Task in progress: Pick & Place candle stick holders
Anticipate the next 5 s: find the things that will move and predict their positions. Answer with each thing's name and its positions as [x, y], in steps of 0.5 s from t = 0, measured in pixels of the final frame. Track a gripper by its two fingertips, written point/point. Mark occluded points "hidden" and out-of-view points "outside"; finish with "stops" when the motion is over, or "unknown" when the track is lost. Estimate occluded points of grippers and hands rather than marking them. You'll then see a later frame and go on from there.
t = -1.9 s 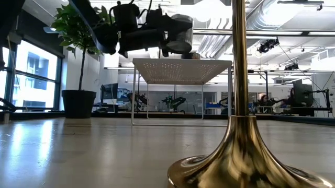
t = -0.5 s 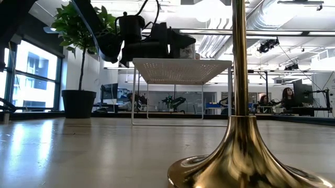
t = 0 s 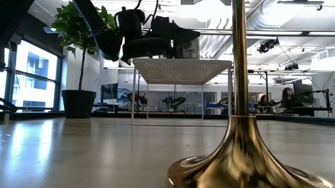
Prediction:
robot's left gripper: [195, 47]/[198, 34] [194, 33]/[194, 18] [188, 0]/outside outside outside outside outside outside outside outside outside
robot's right gripper: outside outside outside outside outside outside outside/[139, 3] [132, 44]/[137, 44] [140, 64]/[146, 61] [124, 47]/[130, 44] [159, 47]/[164, 43]

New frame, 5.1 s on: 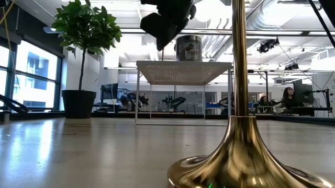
patterned cylindrical candle jar: [189, 50] [192, 51] [195, 53] [197, 54] stops
robot's right gripper: [161, 50]/[166, 46] [175, 54]/[179, 49] [178, 55]/[182, 49] [179, 54]/[182, 48] [173, 23]/[175, 20] outside outside outside outside outside outside

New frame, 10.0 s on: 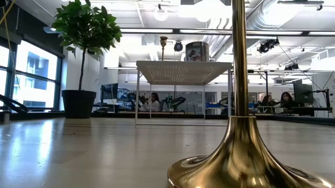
gold candlestick holder: hidden hidden hidden hidden hidden hidden [328, 83] [272, 44] [249, 15] [244, 18] [223, 15]

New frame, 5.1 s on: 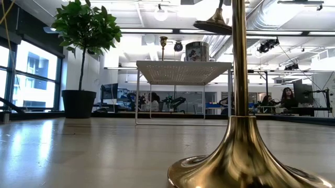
gold candlestick holder: [218, 14] [207, 10] [205, 9] [198, 7] [190, 5] [184, 3] [185, 4] [185, 4] [179, 5] [172, 7] [164, 7]

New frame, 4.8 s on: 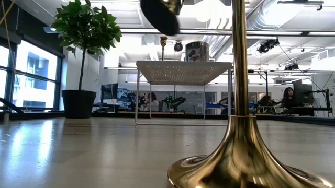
gold candlestick holder: [167, 8] [158, 7] [150, 4] [157, 6] [162, 20] [163, 31] [161, 38] stops
robot's left gripper: outside outside outside outside [179, 6]/[180, 6] [168, 20]/[168, 20] [170, 30]/[170, 30] [172, 37]/[172, 37] [174, 38]/[174, 38] [175, 37]/[175, 36] [175, 36]/[176, 35]

